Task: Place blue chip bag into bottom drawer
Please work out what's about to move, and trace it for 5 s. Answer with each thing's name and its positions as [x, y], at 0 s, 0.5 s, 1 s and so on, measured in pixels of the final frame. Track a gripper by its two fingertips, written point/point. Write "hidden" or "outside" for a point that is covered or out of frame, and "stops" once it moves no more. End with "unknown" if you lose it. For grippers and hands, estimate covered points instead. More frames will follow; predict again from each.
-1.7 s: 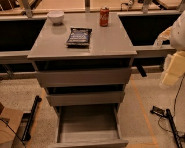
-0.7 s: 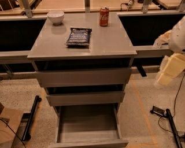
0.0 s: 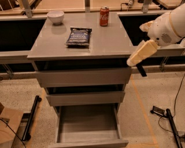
blue chip bag: [79, 37] [79, 37] [79, 37] [79, 37] [78, 37] [78, 37] [77, 37] [79, 37] [86, 36] [97, 33] [102, 34]
gripper: [129, 64]/[131, 57] [117, 56]/[119, 50] [101, 51]/[104, 46] [84, 49]/[88, 43] [77, 46]/[80, 41] [74, 44]/[78, 38] [71, 41]/[75, 36] [78, 37]/[80, 35] [86, 34]/[87, 32] [98, 29]/[99, 27] [104, 29]/[105, 27]

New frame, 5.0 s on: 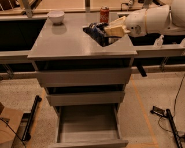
blue chip bag: [102, 34] [101, 37] [99, 52] [97, 72] [94, 92] [94, 92] [91, 97] [88, 105] [87, 113] [86, 114] [87, 119]
gripper: [104, 29]/[105, 27] [103, 33]/[104, 30] [101, 48]/[102, 45] [98, 68]/[99, 66] [95, 89]/[96, 86] [95, 89]/[96, 87] [91, 95]/[93, 92] [88, 102]/[89, 100] [87, 110]/[88, 108] [86, 111]/[87, 109] [87, 116]/[88, 115]

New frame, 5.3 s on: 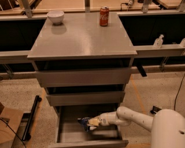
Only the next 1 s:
blue chip bag: [88, 124] [88, 129] [89, 132]
gripper: [88, 121]/[90, 120] [89, 127]/[90, 125] [89, 130]/[90, 128]

